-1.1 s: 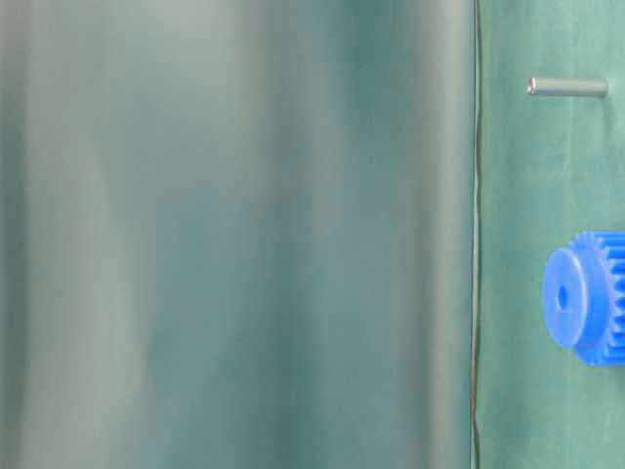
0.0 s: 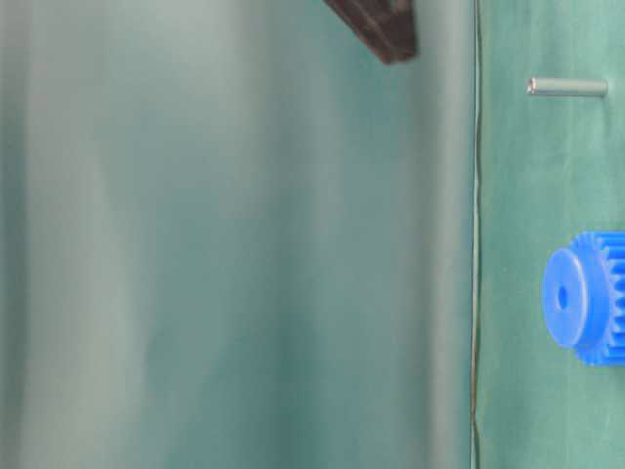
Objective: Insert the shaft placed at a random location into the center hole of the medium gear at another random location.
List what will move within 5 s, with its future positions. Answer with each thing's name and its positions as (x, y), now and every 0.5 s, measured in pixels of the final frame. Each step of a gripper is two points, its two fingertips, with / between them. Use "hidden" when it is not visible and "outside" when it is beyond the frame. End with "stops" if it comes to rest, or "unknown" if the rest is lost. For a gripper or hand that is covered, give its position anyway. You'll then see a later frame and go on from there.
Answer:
silver metal shaft: (567, 87) (567, 87) (567, 87) (540, 92) (507, 97) (472, 108) (467, 145) (474, 236) (476, 290) (497, 296) (528, 299)
black robot gripper: (406, 57)/(391, 61) (475, 75)/(450, 76) (544, 94)/(510, 92) (522, 103)/(498, 98) (479, 109)/(470, 101) (442, 120)/(439, 111) (437, 158)/(434, 149) (441, 251)/(439, 241) (442, 306)/(440, 296) (461, 314)/(459, 303) (492, 318)/(489, 307)

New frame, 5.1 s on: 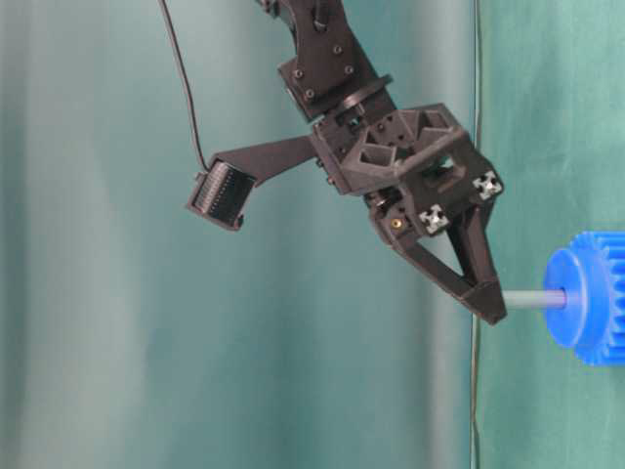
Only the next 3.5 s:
silver metal shaft: (533, 299) (558, 300) (583, 300) stops
black robot gripper: (497, 319)/(494, 307) (524, 319)/(521, 307) (556, 317)/(553, 305) (536, 322)/(525, 307) (515, 327)/(496, 309) (493, 332)/(467, 311) (450, 271)/(427, 257) (407, 208)/(386, 202)

